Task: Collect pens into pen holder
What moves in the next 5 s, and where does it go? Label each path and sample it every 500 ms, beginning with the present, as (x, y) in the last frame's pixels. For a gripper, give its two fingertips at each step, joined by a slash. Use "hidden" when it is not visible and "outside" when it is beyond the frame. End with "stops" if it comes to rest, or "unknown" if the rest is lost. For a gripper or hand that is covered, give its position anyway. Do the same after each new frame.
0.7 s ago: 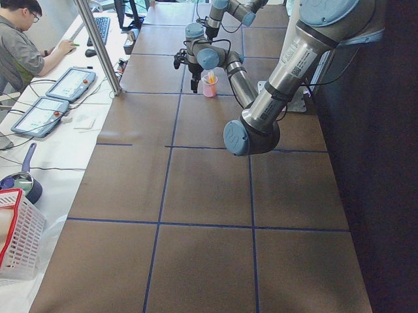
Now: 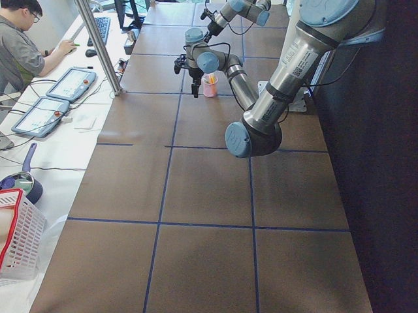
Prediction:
robot's left gripper: (197, 98)/(200, 86) (197, 102)/(200, 91) (197, 103)/(200, 91) (197, 103)/(200, 91) (197, 102)/(200, 91) (197, 102)/(200, 91) (196, 101)/(198, 90) (186, 110)/(190, 98) (170, 136)/(179, 122) (170, 177)/(180, 159) (189, 213)/(195, 191)
robot's right gripper: (197, 49)/(197, 47) (196, 56)/(197, 55) (202, 66)/(203, 65) (204, 70)/(205, 69) (204, 72)/(206, 68) (205, 69)/(209, 64) (203, 59)/(206, 51) (199, 42)/(199, 35) (199, 19)/(196, 13) (210, 4)/outside (219, 1)/outside

